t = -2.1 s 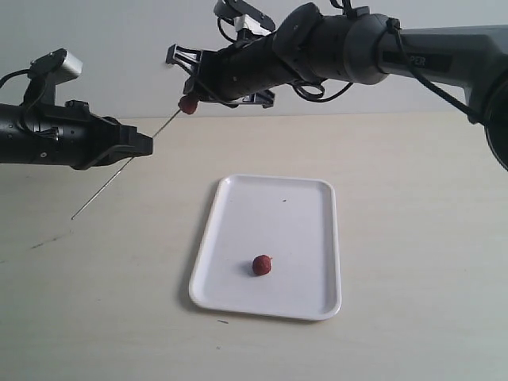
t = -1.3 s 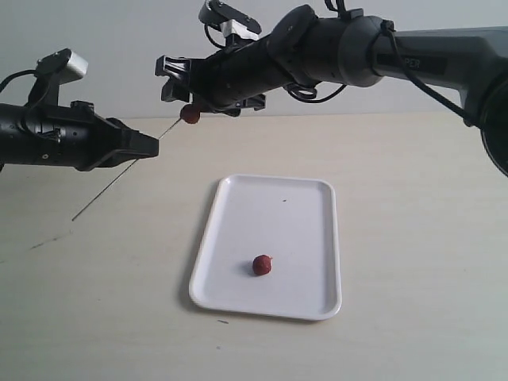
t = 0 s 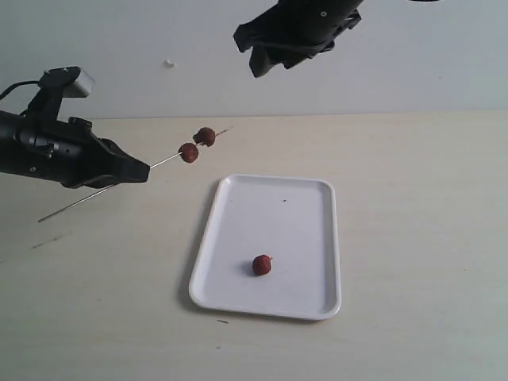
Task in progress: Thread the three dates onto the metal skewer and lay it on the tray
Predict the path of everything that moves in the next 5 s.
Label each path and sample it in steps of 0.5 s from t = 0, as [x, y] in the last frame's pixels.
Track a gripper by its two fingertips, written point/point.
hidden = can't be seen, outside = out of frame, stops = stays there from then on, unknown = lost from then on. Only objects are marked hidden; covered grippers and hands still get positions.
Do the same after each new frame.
thin metal skewer: [135, 175] [113, 205] [104, 198] [110, 183] [113, 177] [111, 169] [114, 170] stops
round red date: [188, 152] [175, 189] [163, 183] [168, 165] [171, 156] [168, 147] [172, 148] stops
dark maroon date: [205, 137] [194, 175] [182, 169] [188, 151] [190, 141] [187, 131] [190, 132] [190, 132] [191, 133] stops
robot's left gripper: [148, 174]/[149, 174] [129, 204]/[130, 205] [117, 198]/[118, 199] [122, 181]/[123, 182] [124, 170]/[125, 171] [125, 168]/[126, 168] stops
robot's right gripper: [253, 71]/[285, 64] [262, 207]/[289, 196] [287, 221]/[301, 194] [301, 250]/[301, 218] [282, 264]/[278, 231] [260, 279]/[252, 245] [261, 283]/[255, 251] [262, 287]/[255, 255] [267, 287]/[261, 263] [264, 283]/[259, 262] [260, 279]/[257, 263]

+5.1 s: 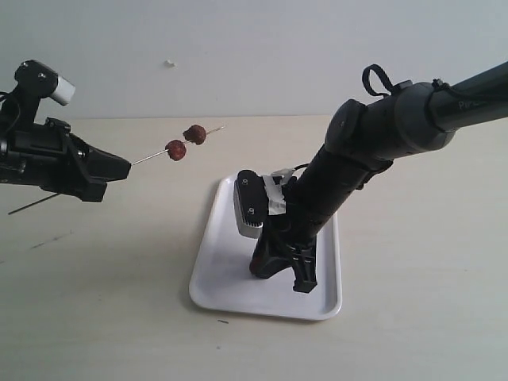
thin metal skewer: [117, 171] [113, 172] [103, 177] [108, 184] [113, 185] [118, 178] [124, 174] [126, 171] [128, 170] [132, 173] [134, 175]
round red date: [176, 150] [171, 150] [157, 156] [165, 164] [171, 165] [176, 156] [182, 151] [184, 149] [185, 148] [191, 151] [190, 153]
dark maroon date: [195, 134] [188, 135] [173, 142] [181, 150] [187, 150] [192, 141] [198, 136] [201, 134] [201, 133] [207, 136] [207, 138]
small red date: [258, 266] hidden hidden hidden hidden hidden [240, 123] stops
robot's left gripper: [128, 168]/[129, 169] [124, 168]/[125, 168] [114, 174]/[116, 174] [117, 185]/[118, 185] [127, 185]/[128, 185] [136, 175]/[137, 175] [137, 171]/[139, 171] [139, 170]/[140, 170] [140, 169]/[141, 169] [145, 171]/[147, 171] [147, 177]/[148, 177]
robot's right gripper: [259, 278]/[256, 262] [238, 247]/[243, 235] [232, 193]/[245, 188] [218, 155]/[232, 160] [224, 130]/[236, 139] [230, 118]/[239, 131] [231, 116]/[240, 129] stops

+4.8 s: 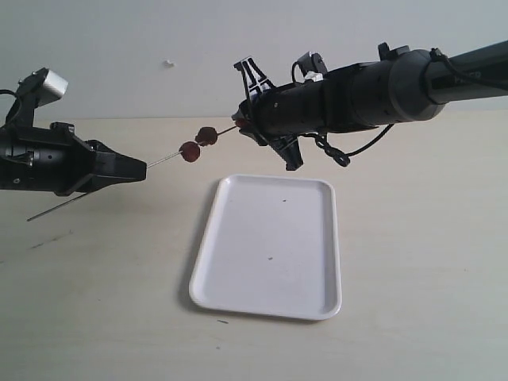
small red date: [243, 123] [243, 123] [243, 123] [243, 123] [243, 123] [241, 123] [240, 123] [239, 123] [235, 123] [231, 122] [226, 122]
robot's right gripper: [235, 115]/[243, 129] [235, 115]/[243, 129] [235, 115]/[243, 129] [235, 115]/[243, 129] [235, 115]/[243, 129] [235, 115]/[243, 129] [232, 115]/[240, 129] [231, 115]/[239, 129] [227, 115]/[235, 129] [222, 115]/[230, 129] [214, 116]/[221, 129]

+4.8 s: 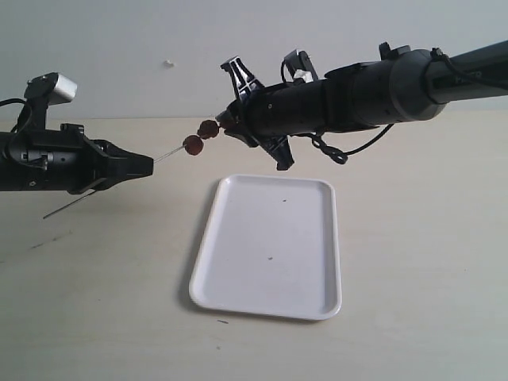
thin metal skewer: [141, 169] [141, 169] [145, 165] [158, 169] [165, 171] [166, 169] [167, 168] [168, 169] [174, 185] [185, 205] [206, 216]
round red date: [193, 144] [192, 143] [196, 141] [205, 140] [214, 138] [216, 137] [215, 139] [215, 142] [222, 160] [231, 182] [249, 194]
dark maroon date: [208, 129] [207, 128] [209, 127] [213, 128] [220, 128] [224, 127] [223, 129] [222, 132] [229, 151] [238, 173] [254, 185]
small red date: [227, 122] [224, 122] [225, 120] hidden hidden [238, 119] [238, 121] [237, 126] [244, 144] [252, 167] [267, 181]
robot's left gripper: [153, 166]/[154, 167] [153, 166]/[154, 166] [154, 165]/[155, 165] [172, 166]/[173, 166] [175, 169]/[176, 169] [181, 165]/[182, 166] [178, 166]/[180, 166] [178, 169]/[180, 169] [176, 182]/[178, 182] [199, 204]/[200, 205] [222, 226]/[224, 226]
robot's right gripper: [218, 116]/[226, 130] [213, 117]/[219, 127] [212, 117]/[218, 127] [218, 116]/[223, 125] [214, 114]/[222, 128] [204, 105]/[229, 139] [212, 105]/[239, 139] [228, 68]/[260, 100] [230, 43]/[255, 45] [308, 112]/[309, 112] [325, 50]/[326, 50]

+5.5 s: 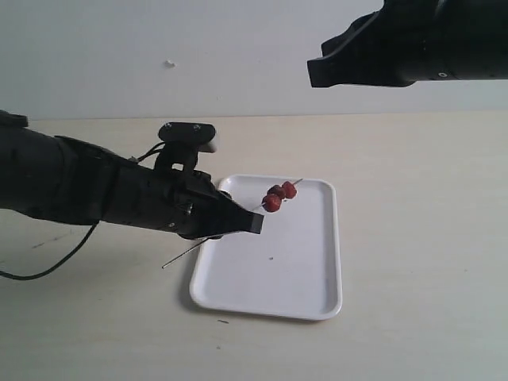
thin metal skewer: [233, 223] [236, 243] [237, 252] stops
round red date: [271, 203] [272, 221] stops
dark maroon date: [276, 194] [278, 210] [283, 214] stops
small red date: [289, 190] [289, 206] [296, 208] stops
robot's left gripper: [245, 222]/[246, 223] [245, 243]/[249, 244] [232, 227]/[265, 236] [177, 160]/[178, 160] outside outside outside stops
robot's right gripper: [323, 55]/[323, 54] [322, 56]/[323, 55] [322, 56]/[323, 55] [319, 64]/[319, 64] [295, 131]/[295, 130] [395, 138]/[395, 137] outside outside outside outside outside

